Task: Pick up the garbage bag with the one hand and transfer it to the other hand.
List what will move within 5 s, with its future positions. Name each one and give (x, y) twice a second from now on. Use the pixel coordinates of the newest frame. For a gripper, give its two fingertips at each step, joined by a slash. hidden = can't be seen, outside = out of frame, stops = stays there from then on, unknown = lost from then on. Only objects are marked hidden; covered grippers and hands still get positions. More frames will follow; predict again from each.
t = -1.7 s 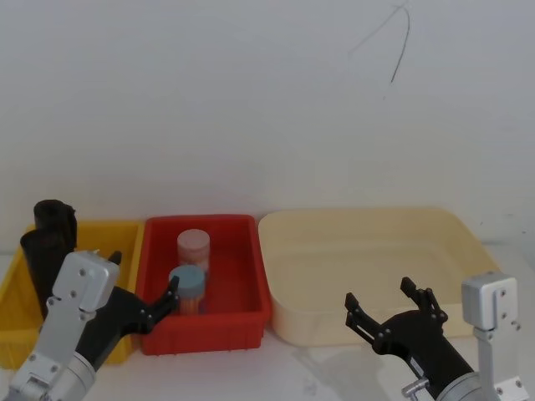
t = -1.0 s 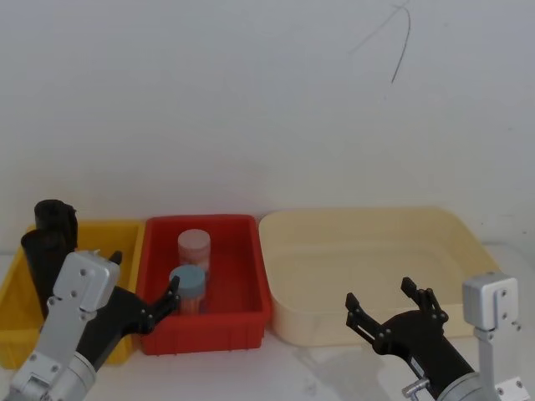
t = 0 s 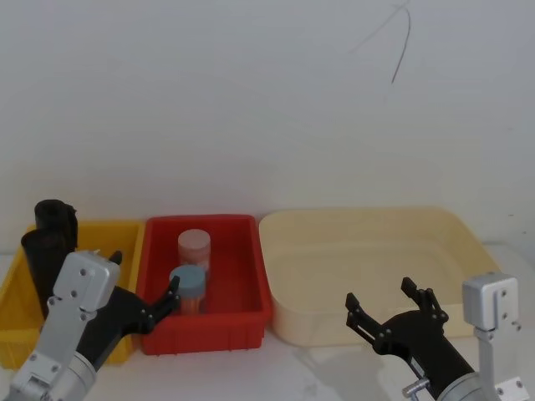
robot's left gripper: (128, 252)/(181, 279) (128, 252)/(181, 279) (128, 252)/(181, 279) (128, 252)/(181, 279) (128, 252)/(181, 279) (117, 245)/(173, 272) (75, 243)/(137, 269) (7, 257)/(73, 279) outside/(49, 273) outside/(30, 269) outside/(57, 258)
robot's right gripper: (351, 295)/(404, 278) (351, 295)/(404, 278) (351, 295)/(404, 278) (351, 295)/(404, 278) (351, 295)/(404, 278) (340, 292)/(393, 274) (298, 276)/(351, 255) (248, 271)/(301, 246) (216, 264)/(269, 236) (198, 265)/(250, 235) (198, 266)/(249, 236)

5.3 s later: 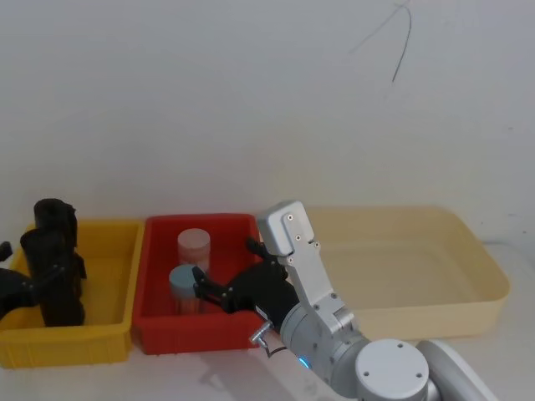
black garbage bag roll: (55, 279) (55, 279) (58, 279) (59, 278) (60, 278) (60, 278) (62, 278) (63, 278) (63, 278) (64, 278) (68, 278)
robot's left gripper: (16, 242)/(71, 255) (43, 242)/(94, 255) (57, 241)/(106, 254) (61, 240)/(110, 253) (62, 240)/(111, 253) (62, 240)/(111, 253) (62, 240)/(111, 253) (62, 240)/(111, 253) (62, 240)/(111, 253) (62, 240)/(111, 253) (70, 241)/(104, 251)
robot's right gripper: (198, 268)/(247, 238) (198, 271)/(247, 241) (185, 276)/(234, 247) (157, 280)/(207, 250) (149, 279)/(199, 249) (153, 281)/(201, 251) (153, 284)/(199, 256) (157, 280)/(202, 253) (160, 287)/(203, 260) (165, 289)/(198, 268) (168, 289)/(196, 270)

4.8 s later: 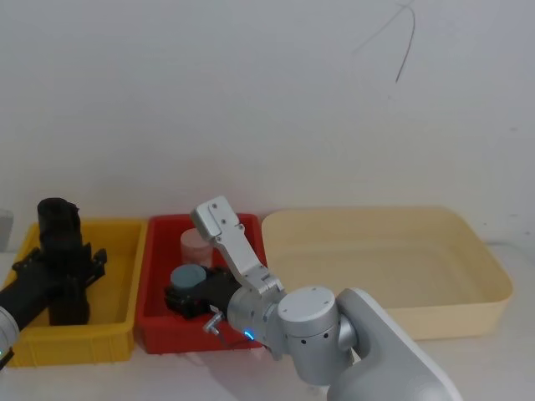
black garbage bag roll: (65, 278) (71, 278) (71, 278) (71, 264) (74, 238) (106, 175) (158, 140) (210, 127) (230, 125) (236, 125) (238, 125)
toothpick jar with blue lid: (189, 293) (189, 293) (189, 293) (188, 281) (191, 258) (224, 202) (284, 169) (354, 168) (399, 202) (398, 253) (396, 266)
robot's left gripper: (66, 241)/(108, 252) (74, 243)/(100, 250) (76, 243)/(98, 249) (76, 243)/(98, 249) (78, 199)/(101, 205) (112, 128)/(134, 138) (166, 96)/(185, 107) (225, 87)/(240, 97) (247, 86)/(261, 96) (253, 86)/(267, 96) (254, 86)/(268, 96)
robot's right gripper: (168, 288)/(196, 270) (168, 289)/(196, 270) (168, 289)/(197, 271) (168, 289)/(196, 271) (166, 256)/(196, 239) (196, 188)/(229, 175) (260, 153)/(295, 143) (335, 153)/(370, 145) (388, 187)/(423, 180) (394, 215)/(443, 204) (387, 214)/(438, 202)

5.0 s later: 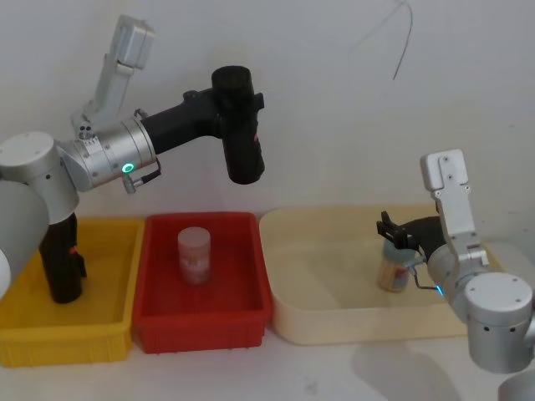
robot's right gripper: (387, 214)/(438, 202) (366, 202)/(416, 188) (326, 187)/(375, 170) (270, 166)/(318, 146) (241, 157)/(290, 136) (226, 152)/(275, 131) (216, 147)/(266, 125) (210, 146)/(259, 124) (210, 143)/(251, 124) (217, 139)/(242, 127) (217, 139)/(242, 127)

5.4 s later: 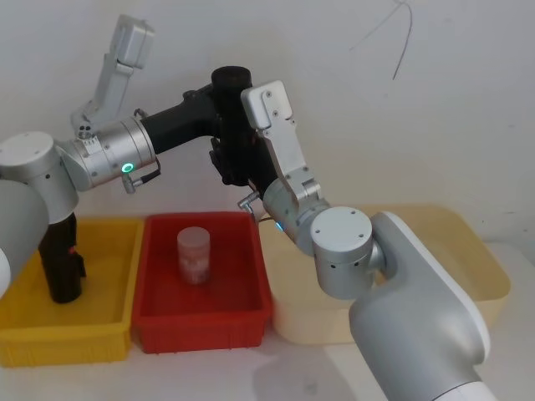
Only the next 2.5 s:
black garbage bag roll: (237, 125) (287, 125) (337, 125) (340, 201) (335, 260) (337, 265)
robot's right gripper: (216, 139)/(241, 127) (240, 127)/(266, 117) (308, 128)/(334, 121) (359, 147)/(397, 138) (370, 155)/(422, 143) (375, 157)/(427, 145)

